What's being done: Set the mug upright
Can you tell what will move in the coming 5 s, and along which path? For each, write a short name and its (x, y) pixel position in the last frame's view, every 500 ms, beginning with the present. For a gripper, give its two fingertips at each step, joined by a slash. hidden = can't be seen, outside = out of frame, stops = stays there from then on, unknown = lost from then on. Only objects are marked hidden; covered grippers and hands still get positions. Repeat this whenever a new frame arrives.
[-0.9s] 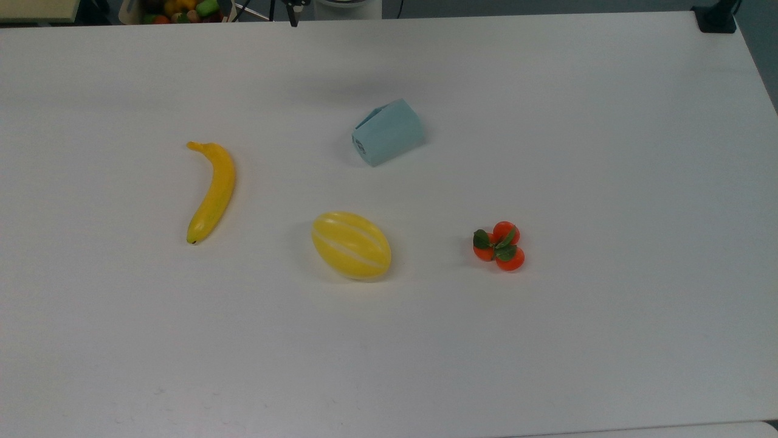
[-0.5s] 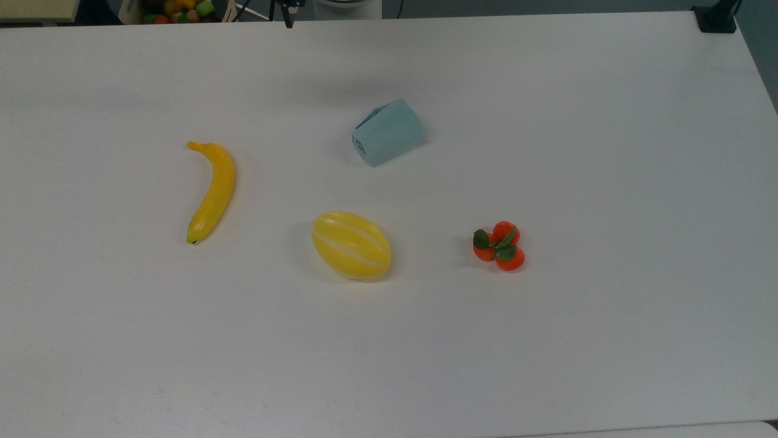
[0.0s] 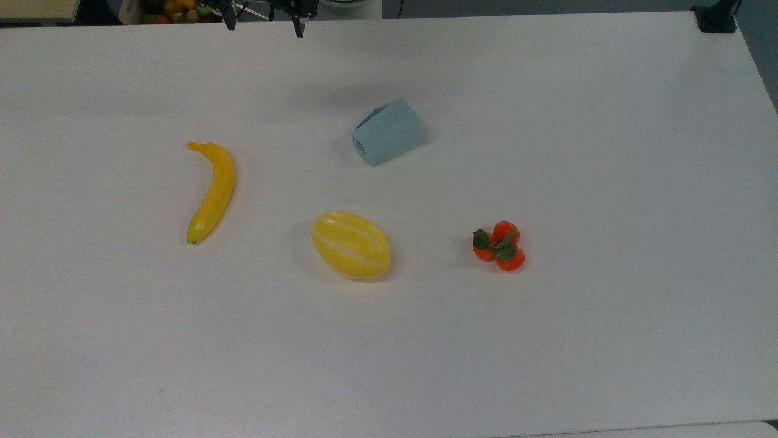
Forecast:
light blue faceted mug: (388, 133) (388, 133) (388, 133) (388, 133) (388, 133) (388, 133) (388, 133) (388, 133) (392, 135) (393, 143) (391, 152)
gripper: (236, 26)/(298, 32) (248, 36)/(310, 39) (282, 53)/(343, 55) (312, 100)/(365, 98) (359, 108)/(401, 100) (383, 107)/(418, 101) (386, 108)/(418, 101) (382, 129)/(410, 130) (387, 137)/(398, 138) (376, 145)/(381, 146) (360, 160)/(365, 161)

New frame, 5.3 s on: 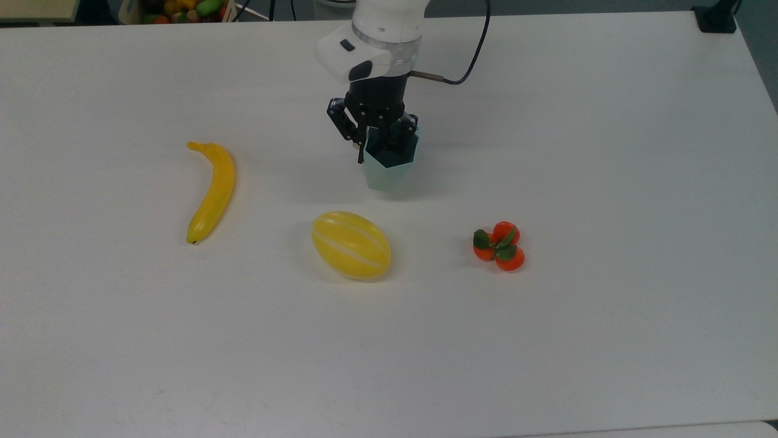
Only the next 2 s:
light blue faceted mug: (390, 157) (395, 161) (384, 172) stops
gripper: (363, 161)/(368, 162) (369, 167)/(374, 168) (358, 178)/(366, 179) (327, 165)/(373, 173) (262, 93)/(321, 106)

